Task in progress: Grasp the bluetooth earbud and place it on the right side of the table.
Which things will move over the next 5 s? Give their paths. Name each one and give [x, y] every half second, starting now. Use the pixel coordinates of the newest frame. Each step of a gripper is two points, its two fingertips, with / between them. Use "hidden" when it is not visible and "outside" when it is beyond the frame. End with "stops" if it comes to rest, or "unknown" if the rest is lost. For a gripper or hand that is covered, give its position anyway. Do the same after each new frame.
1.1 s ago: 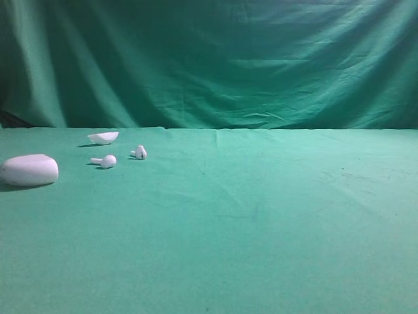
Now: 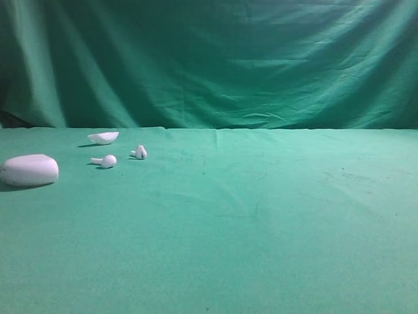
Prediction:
white bluetooth earbud: [139, 152] [139, 152] [139, 152] [139, 152] [139, 152] [139, 152] [139, 152] [141, 152] [142, 141] hidden hidden
black robot gripper: outside outside outside outside [275, 53]/[287, 55] [184, 100]/[204, 100] [127, 143]/[167, 139] [128, 160]/[159, 156] [136, 147]/[150, 145] outside outside

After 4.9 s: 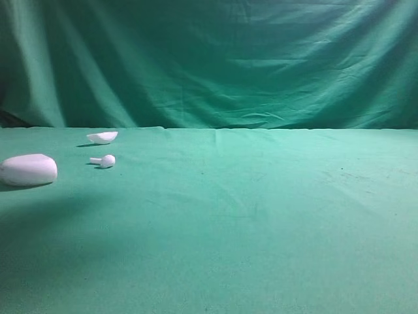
white bluetooth earbud: hidden hidden [407, 171] [396, 170] stops
black robot gripper: outside outside [402, 178]/[417, 175] [387, 170]/[416, 163] [379, 102]/[415, 100] outside outside outside outside outside outside

